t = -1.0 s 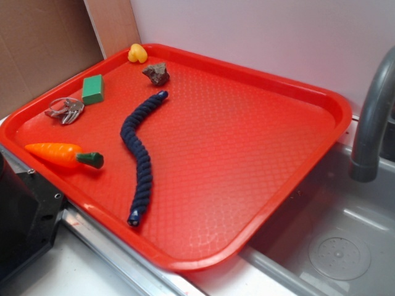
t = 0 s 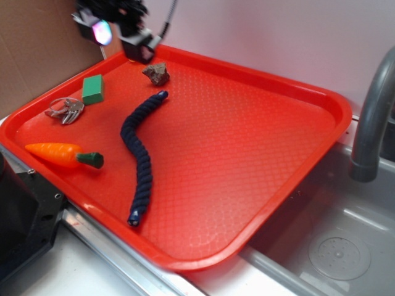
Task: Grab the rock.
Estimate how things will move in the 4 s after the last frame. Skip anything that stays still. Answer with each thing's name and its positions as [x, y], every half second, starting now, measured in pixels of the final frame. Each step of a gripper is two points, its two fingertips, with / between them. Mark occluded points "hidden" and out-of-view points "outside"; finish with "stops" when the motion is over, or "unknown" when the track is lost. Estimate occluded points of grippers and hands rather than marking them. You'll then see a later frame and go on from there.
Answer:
brown rock: [157, 74] [157, 74] [158, 73] [161, 72] [160, 72] [159, 73] [153, 74] [142, 76] [98, 25]
robot's right gripper: [96, 47]/[132, 60] [120, 74]/[154, 83] [147, 77]/[178, 86] [162, 72]/[192, 82] [145, 78]/[175, 89] [138, 79]/[168, 90] [149, 76]/[178, 87] [150, 80]/[171, 89] [110, 32]/[133, 39]

